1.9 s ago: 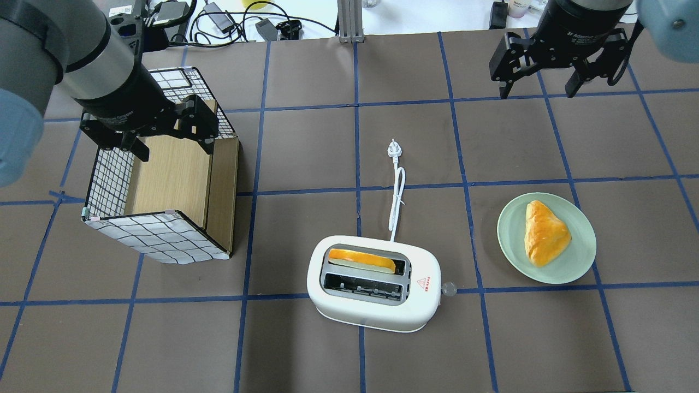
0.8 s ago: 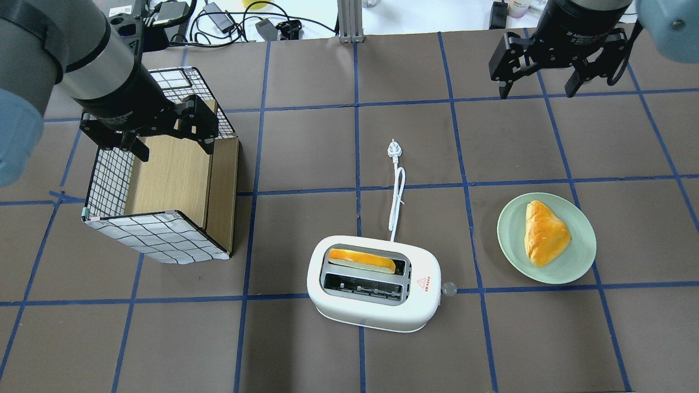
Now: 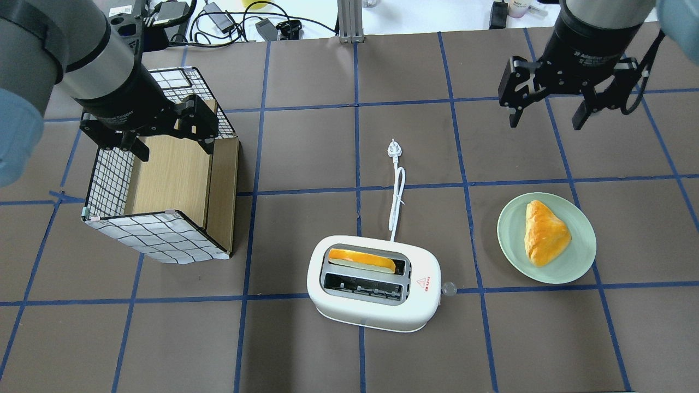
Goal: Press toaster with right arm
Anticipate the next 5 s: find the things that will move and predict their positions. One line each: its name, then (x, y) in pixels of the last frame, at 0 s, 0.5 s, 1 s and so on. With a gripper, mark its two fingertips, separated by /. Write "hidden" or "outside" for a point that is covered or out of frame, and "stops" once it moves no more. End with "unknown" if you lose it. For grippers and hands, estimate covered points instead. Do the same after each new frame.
right gripper: (513, 127)/(577, 129) (533, 214)/(546, 217) (507, 254)/(514, 255) (480, 268)/(485, 269) (465, 274)/(471, 276) (455, 284)/(461, 286) (454, 290)/(460, 292) (452, 288)/(457, 290) (451, 287)/(457, 289) (451, 291)/(457, 294) (449, 295)/(456, 297)

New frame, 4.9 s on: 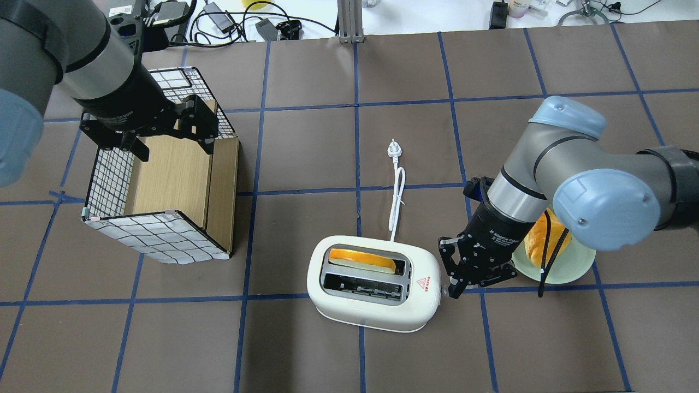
right gripper: (450, 296)/(457, 298) (448, 292)/(454, 294) (446, 288)/(452, 290) (444, 288)/(451, 290) (445, 289)/(451, 291) (447, 275)/(453, 277) (450, 262)/(456, 264) (454, 244)/(461, 247) (473, 179)/(506, 187) (493, 114)/(552, 127) (504, 76)/(575, 86)

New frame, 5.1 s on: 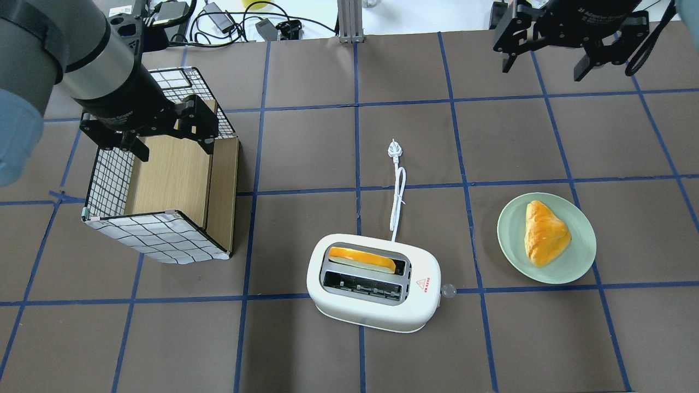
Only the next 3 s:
right gripper: (505, 71)/(577, 80) (502, 89)/(571, 89) (500, 108)/(568, 110) (500, 115)/(568, 118) stops

